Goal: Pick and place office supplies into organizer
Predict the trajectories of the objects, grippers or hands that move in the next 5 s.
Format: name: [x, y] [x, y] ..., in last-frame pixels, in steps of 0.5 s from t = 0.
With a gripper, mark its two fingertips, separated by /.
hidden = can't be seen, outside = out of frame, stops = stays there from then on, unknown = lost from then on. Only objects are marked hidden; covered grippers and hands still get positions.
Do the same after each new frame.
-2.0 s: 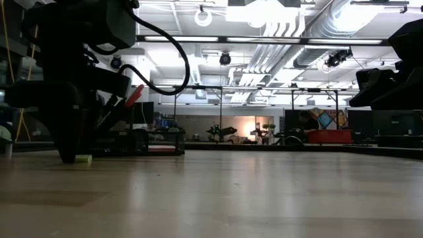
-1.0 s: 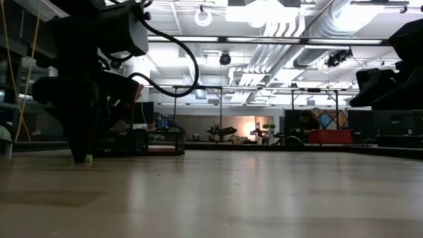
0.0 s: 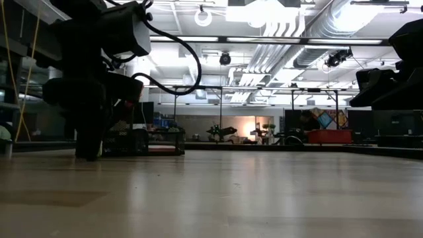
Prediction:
robot's left gripper: [89, 161]/[88, 162] [93, 148]/[91, 149] [105, 129]/[104, 131] [111, 121]/[111, 124] [102, 129]/[103, 132] [107, 127]/[109, 136] [115, 126]/[117, 129] [109, 124]/[110, 127] [110, 123]/[113, 130] [120, 118]/[126, 127] [163, 59]/[163, 64]

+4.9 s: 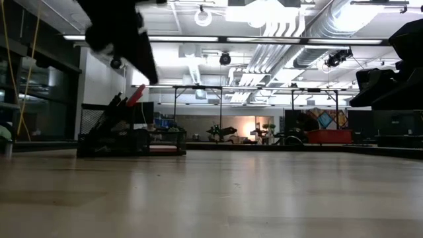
robot's left gripper: [155, 74]/[156, 82] [175, 35]/[171, 29] [188, 30]/[160, 11] [132, 67]/[93, 57] [113, 48]/[80, 38] [109, 48]/[83, 39] [115, 51]/[99, 43] [101, 42]/[86, 34] [101, 45]/[86, 37] [96, 44]/[79, 35] [97, 45]/[80, 36]
robot's right gripper: [371, 107]/[352, 105] [371, 107]/[352, 105] [368, 109]/[349, 100] [369, 24]/[348, 36] [382, 3]/[361, 17] outside outside outside [367, 19]/[352, 29] [368, 27]/[351, 38] [364, 37]/[346, 47]

